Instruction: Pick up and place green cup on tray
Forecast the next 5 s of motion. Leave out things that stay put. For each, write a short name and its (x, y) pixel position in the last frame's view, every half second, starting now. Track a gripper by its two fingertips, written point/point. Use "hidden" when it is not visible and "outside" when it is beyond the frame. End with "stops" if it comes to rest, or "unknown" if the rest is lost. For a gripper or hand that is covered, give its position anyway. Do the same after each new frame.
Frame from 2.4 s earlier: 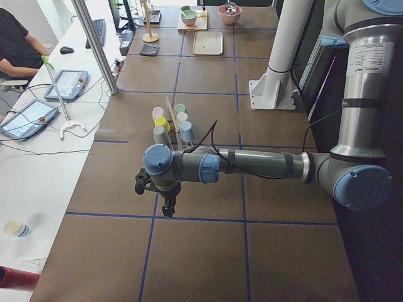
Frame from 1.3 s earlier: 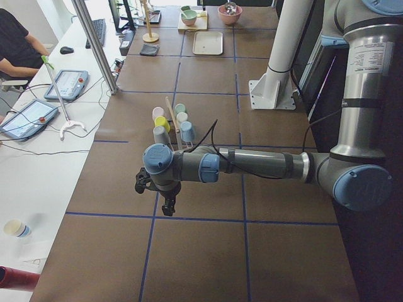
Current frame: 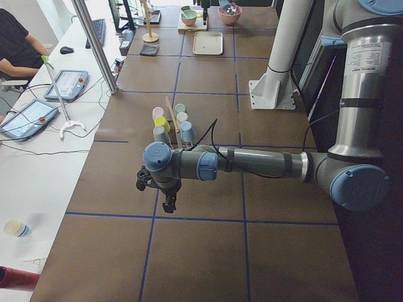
cream rectangular tray: (208, 43) (208, 43) (208, 43) (208, 43) (208, 43) (207, 44) (204, 47) (200, 50) (198, 59) (198, 81) (200, 88)
robot's right gripper: (206, 27)/(206, 23) (207, 34)/(208, 30) (208, 36)/(209, 32) (210, 36)/(210, 33) (211, 36)/(211, 34) (211, 36)/(211, 34) (210, 35)/(210, 35) (206, 36)/(206, 36) (200, 49)/(200, 49) (204, 71)/(204, 71) (206, 76)/(206, 76)

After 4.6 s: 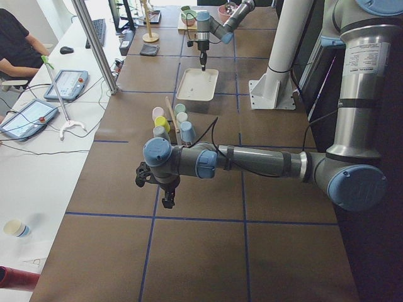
cream rectangular tray: (198, 84) (200, 89) (202, 90) (204, 91) stops
robot's left gripper: (172, 204)/(177, 183) (173, 204)/(177, 183) (173, 204)/(177, 183) (173, 204)/(177, 183) (171, 203)/(176, 182) (168, 185)/(176, 166) (170, 151)/(182, 137) (175, 128)/(190, 117) (172, 128)/(186, 118) (181, 109)/(193, 99) (186, 96)/(199, 92)
robot's right gripper: (204, 72)/(204, 72) (206, 76)/(207, 76) (207, 77)/(208, 77) (208, 78)/(208, 77) (206, 77)/(207, 74) (197, 62)/(200, 59) (195, 56)/(199, 54) (194, 55)/(198, 52) (194, 55)/(198, 52) (194, 54)/(197, 51) (192, 50)/(195, 47)

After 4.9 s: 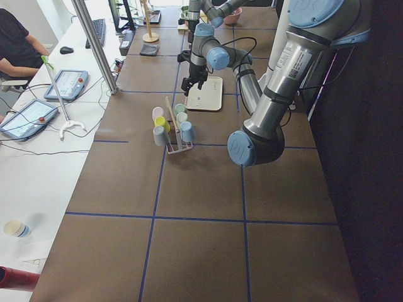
robot's left gripper: (186, 97)/(198, 90) (185, 94)/(200, 96) (182, 94)/(197, 98) (178, 92)/(193, 98) (182, 93)/(196, 99) (181, 96)/(196, 102) (181, 101)/(196, 106) (180, 102)/(195, 107) (177, 103)/(192, 109) (174, 103)/(189, 109) (173, 106)/(188, 112)

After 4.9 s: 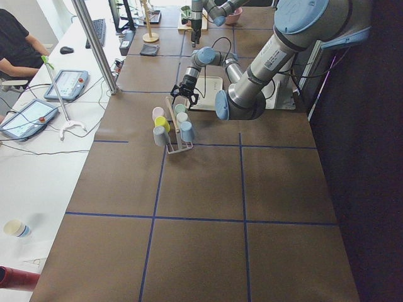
green cup: (181, 111) (181, 111) (180, 111) (180, 111) (180, 110) (181, 107) (182, 104) (183, 98) (185, 89) (186, 86) (187, 84)
robot's left gripper: (173, 105)/(188, 111) (173, 108)/(188, 113) (172, 109)/(187, 115) (171, 112)/(186, 117) (173, 113)/(184, 118) (173, 111)/(184, 115) (175, 107)/(186, 111) (177, 99)/(188, 104) (178, 89)/(189, 94) (178, 84)/(188, 86) (179, 83)/(187, 81)

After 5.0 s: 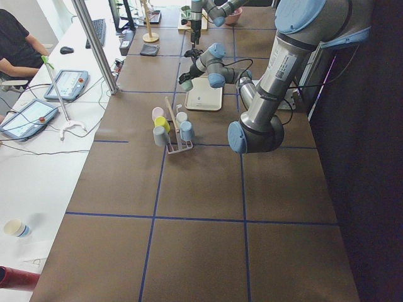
green cup: (187, 84) (189, 78) (191, 72) (194, 76) (196, 78) (197, 80) (197, 83) stops
robot's left gripper: (179, 83)/(187, 81) (181, 77)/(189, 73) (186, 76)/(193, 71) (192, 80)/(198, 74) (192, 83)/(198, 78) (193, 83)/(200, 77) (194, 84)/(203, 77) (195, 77)/(204, 71) (188, 67)/(198, 61) (159, 80)/(170, 76) (142, 111)/(153, 100)
robot's right gripper: (194, 49)/(198, 46) (194, 50)/(198, 46) (194, 49)/(198, 46) (189, 41)/(193, 39) (187, 29)/(190, 27) (188, 28)/(191, 26) (188, 28)/(191, 26) (188, 28)/(191, 26) (188, 28)/(191, 25) (188, 23)/(191, 21) (190, 20)/(192, 16)

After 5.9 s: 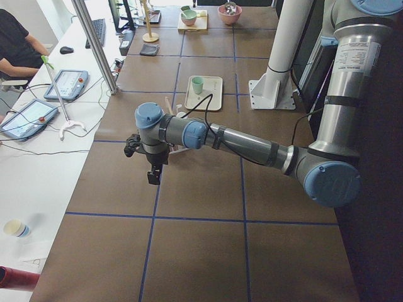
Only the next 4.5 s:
robot's left gripper: (158, 183)/(166, 165) (172, 196)/(178, 176) (179, 203)/(183, 182) (187, 211)/(190, 189) (191, 214)/(193, 192) (187, 212)/(191, 190) (187, 213)/(191, 191) (187, 216)/(191, 194) (187, 219)/(191, 197) (186, 220)/(190, 198)
robot's right gripper: (196, 10)/(196, 5) (203, 7)/(203, 2) stops

